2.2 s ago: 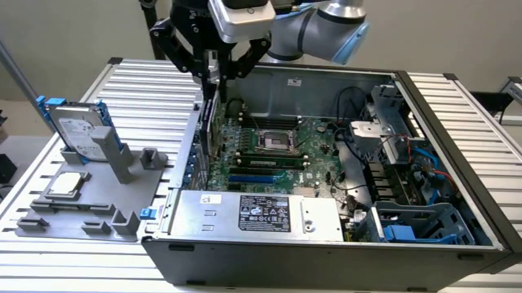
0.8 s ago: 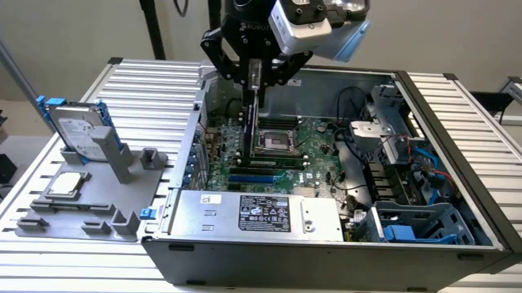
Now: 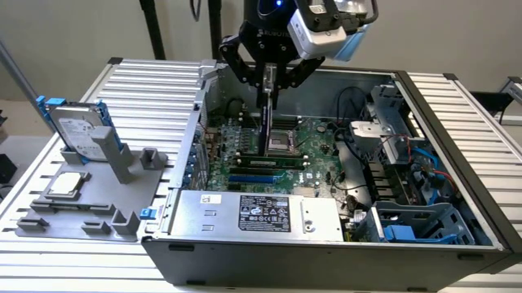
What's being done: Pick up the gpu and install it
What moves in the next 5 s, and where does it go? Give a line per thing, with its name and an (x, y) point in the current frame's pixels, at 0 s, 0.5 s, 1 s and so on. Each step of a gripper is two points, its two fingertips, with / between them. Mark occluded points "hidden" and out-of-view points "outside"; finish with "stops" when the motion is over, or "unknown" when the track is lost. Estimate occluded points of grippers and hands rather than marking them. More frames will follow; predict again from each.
graphics card: (266, 123) (273, 126) (280, 128) (288, 131) (291, 132) stops
gripper: (273, 106)/(262, 106) (282, 109)/(271, 109) (294, 114)/(283, 113) (296, 115)/(285, 114) stops

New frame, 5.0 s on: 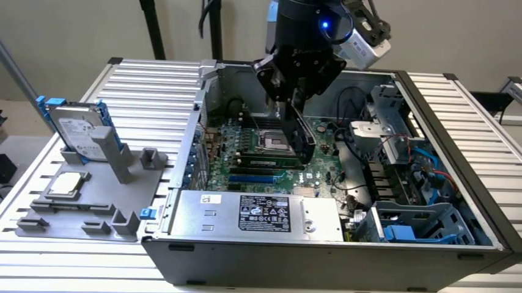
gripper: (296, 116)/(286, 118) (295, 116)/(286, 119) (295, 117)/(286, 120) (295, 118)/(287, 121) (294, 118)/(287, 123) (294, 119)/(288, 124) (294, 119)/(288, 125) (293, 120)/(288, 126) (293, 121)/(289, 127) (293, 123)/(290, 129) (292, 126)/(290, 132)

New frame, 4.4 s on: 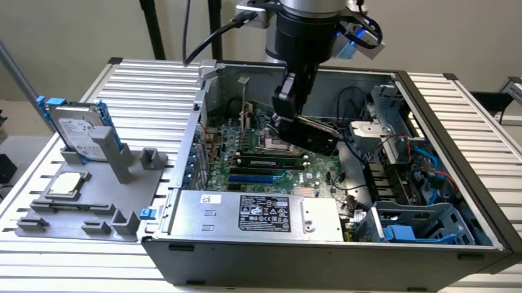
graphics card: (289, 129) (288, 132) (287, 134) (282, 137) (273, 140) (264, 143) (262, 145) (261, 148) (259, 150) (256, 152) (255, 155)
gripper: (293, 123)/(290, 129) (293, 125)/(290, 132) (291, 129)/(290, 135) (286, 132)/(285, 139) (274, 136)/(272, 143) (267, 139)/(265, 146) (266, 141)/(264, 148) (265, 143)/(264, 150) (264, 146)/(262, 153) (260, 149)/(259, 156) (258, 151)/(257, 159)

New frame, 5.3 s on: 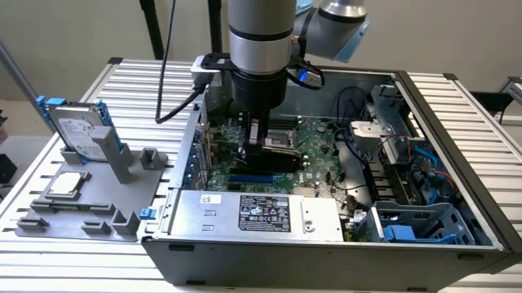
graphics card: (254, 156) (253, 158) (251, 159) (250, 161) (249, 162) stops
gripper: (257, 153)/(257, 160) (255, 156)/(254, 163) (254, 158)/(253, 165) (254, 158)/(253, 165) (253, 159)/(252, 166) stops

